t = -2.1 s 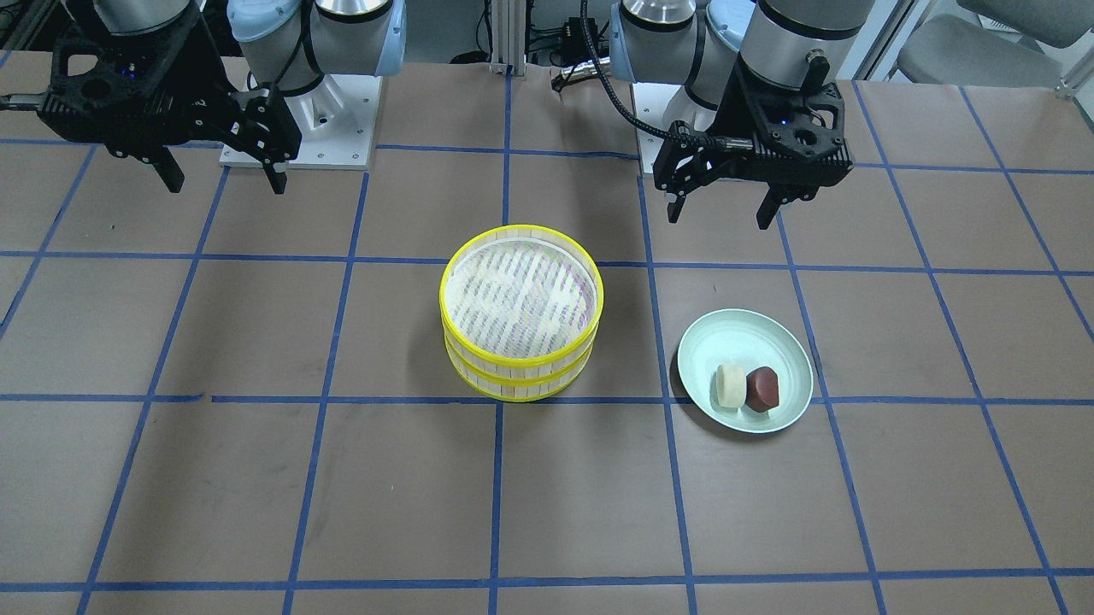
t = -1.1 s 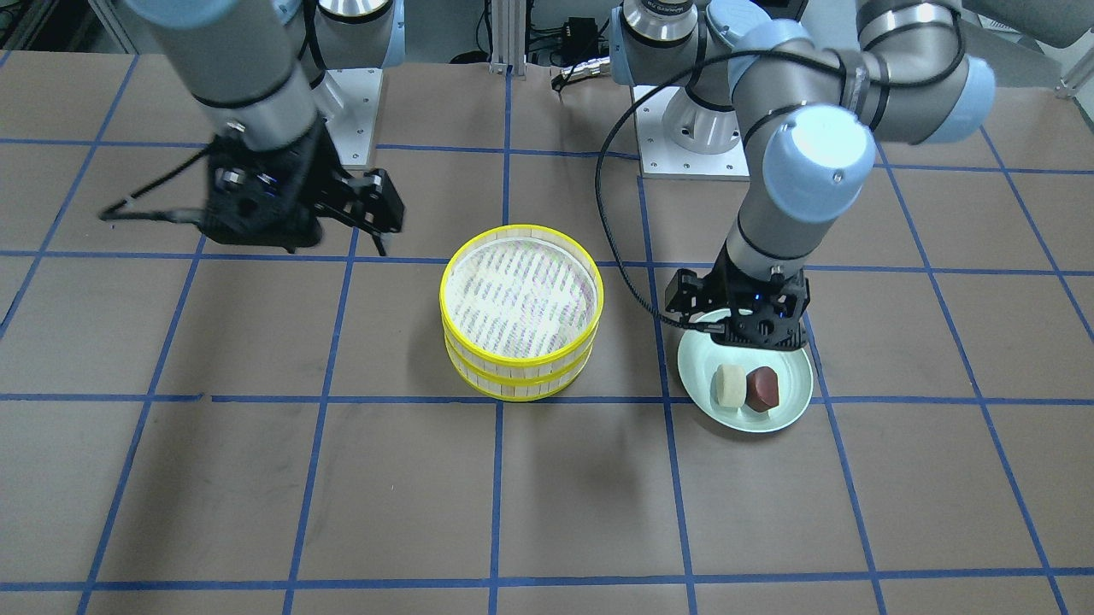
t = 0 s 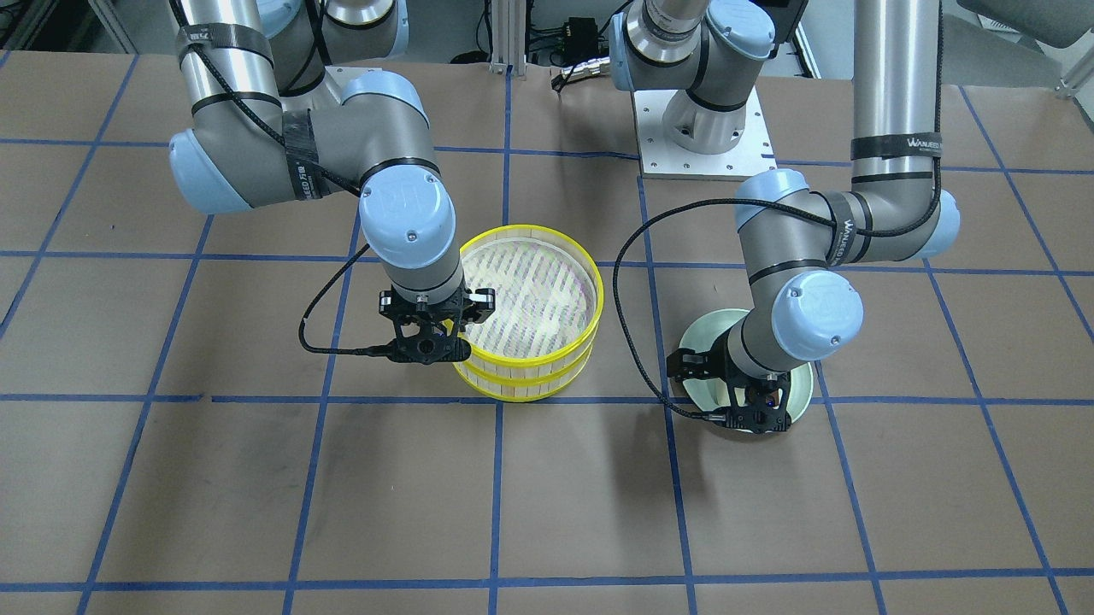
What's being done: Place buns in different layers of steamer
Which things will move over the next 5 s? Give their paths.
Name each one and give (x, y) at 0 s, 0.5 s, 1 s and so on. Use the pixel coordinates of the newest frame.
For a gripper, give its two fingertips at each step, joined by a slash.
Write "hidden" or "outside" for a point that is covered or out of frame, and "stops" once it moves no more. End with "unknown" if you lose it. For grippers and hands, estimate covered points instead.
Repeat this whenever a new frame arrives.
yellow-rimmed steamer layer: (521, 302) (444, 304) (367, 306) (309, 307) (274, 305) (266, 304) (266, 304) (267, 304) (268, 304) (269, 304) (284, 306)
yellow-rimmed steamer layer: (521, 328) (518, 339) (515, 351) stops
white bun: (730, 386) (729, 389) (727, 393) (727, 395) (727, 395) (728, 395) (729, 395) (682, 382) (581, 356) hidden hidden
robot's left gripper: (734, 379)/(679, 375) (740, 381)/(685, 378) (752, 384)/(696, 380) (749, 383)/(694, 380) (745, 384)/(690, 381) (735, 385)/(698, 382) (721, 386)/(717, 385) (720, 377)/(715, 377) (592, 342)/(588, 342) (520, 337)/(515, 336) (525, 340)/(508, 339)
robot's right gripper: (465, 324)/(425, 324) (438, 312)/(431, 312) (341, 299)/(333, 300) (190, 309)/(182, 310) (173, 308)/(165, 309) stops

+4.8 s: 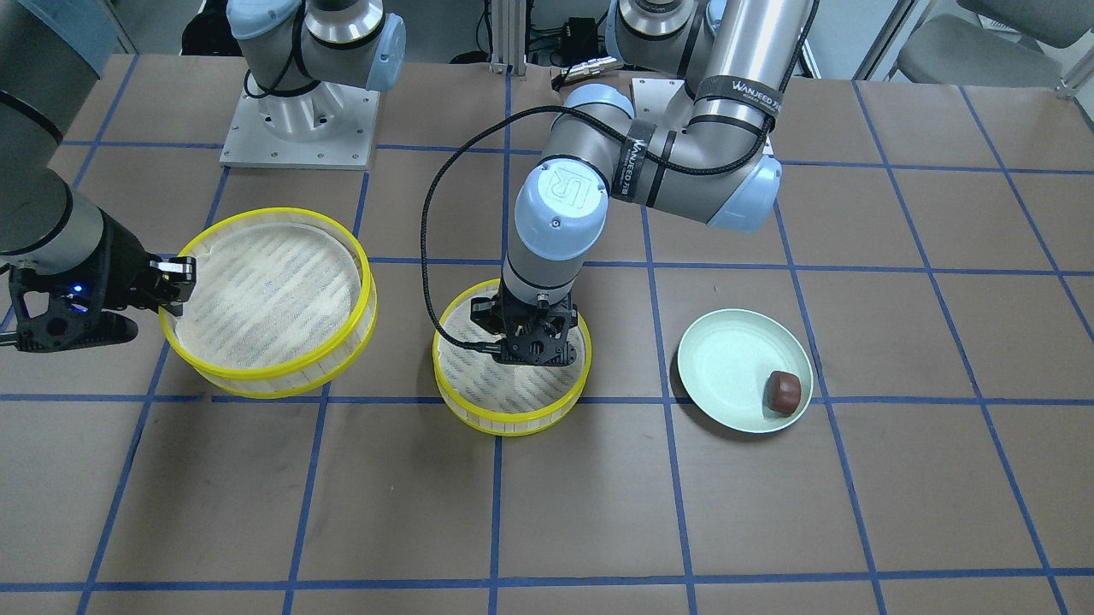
yellow-rimmed steamer layer: (270, 304) (308, 310) (346, 315) (384, 321) (494, 340) (508, 338) stops
brown bun: (783, 393) hidden hidden hidden (783, 393) (783, 393) (784, 396) (789, 406) (789, 411) (728, 352) (662, 302)
robot's left gripper: (519, 339)/(511, 339) (542, 338)/(491, 336) (620, 363)/(554, 355) (781, 392)/(714, 380) (814, 399)/(753, 384) (798, 388)/(741, 375) (795, 386)/(742, 374) (783, 392)/(765, 387) (796, 407)/(786, 405) (760, 361)/(752, 360) (664, 287)/(657, 287)
robot's right gripper: (179, 307)/(171, 308) (182, 307)/(174, 308) (192, 307)/(184, 308) (290, 313)/(283, 313) (410, 332)/(403, 332) (440, 337)/(433, 336) (434, 335)/(428, 335) (431, 336)/(425, 336) (432, 336)/(426, 336) (441, 333)/(414, 332) (446, 293)/(373, 289)

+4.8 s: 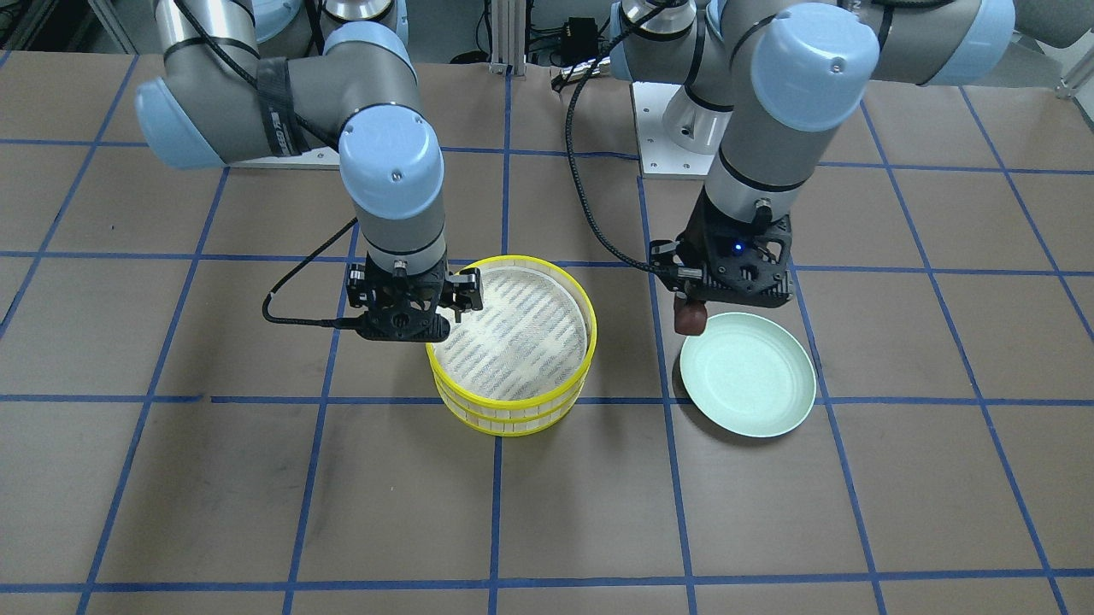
brown bun: (689, 314) (614, 281) (567, 277) (540, 296) (521, 309) stops
robot's left gripper: (695, 309)/(687, 308) (614, 267)/(606, 267) (571, 264)/(564, 263) (538, 293)/(531, 292) (526, 302)/(513, 301) (546, 301)/(489, 296) (578, 307)/(511, 299) (683, 285)/(609, 279) (776, 219)/(693, 219) (797, 215)/(713, 214) (794, 216)/(710, 214)
robot's right gripper: (451, 316)/(390, 314) (409, 246)/(329, 241) (353, 213)/(266, 209) stops

